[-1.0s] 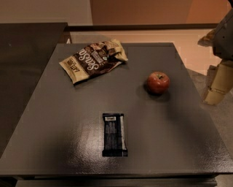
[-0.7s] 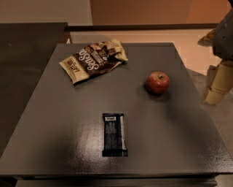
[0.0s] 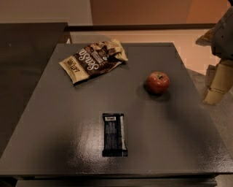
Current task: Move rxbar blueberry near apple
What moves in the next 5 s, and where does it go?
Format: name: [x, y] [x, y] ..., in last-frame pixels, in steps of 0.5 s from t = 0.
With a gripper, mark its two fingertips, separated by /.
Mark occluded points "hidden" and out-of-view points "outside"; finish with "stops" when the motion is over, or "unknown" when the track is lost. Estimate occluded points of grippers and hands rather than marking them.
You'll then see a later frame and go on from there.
dark blue snack bar: [115, 135] [115, 135] [115, 135] [115, 135] [115, 135] [115, 135] [115, 135] [115, 135] [108, 133] [100, 125] [98, 115]
robot gripper with tan fingers: [196, 43]/[206, 107] [168, 54]/[190, 118] [131, 69]/[169, 131] [108, 83]/[154, 137] [96, 93]/[146, 141] [89, 101]/[143, 144] [83, 108]/[139, 147] [92, 120]/[130, 144] [99, 126]/[118, 138] [96, 118]/[110, 128] [93, 107]/[107, 117]

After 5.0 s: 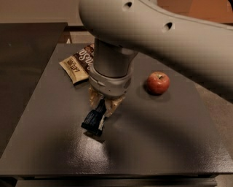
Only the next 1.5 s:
dark blue snack bar: [98, 115] [100, 102] [101, 98] [101, 98]
robot gripper with tan fingers: [93, 107]/[107, 117] [98, 91]/[107, 99] [103, 80]/[109, 87] [107, 76]/[112, 82]

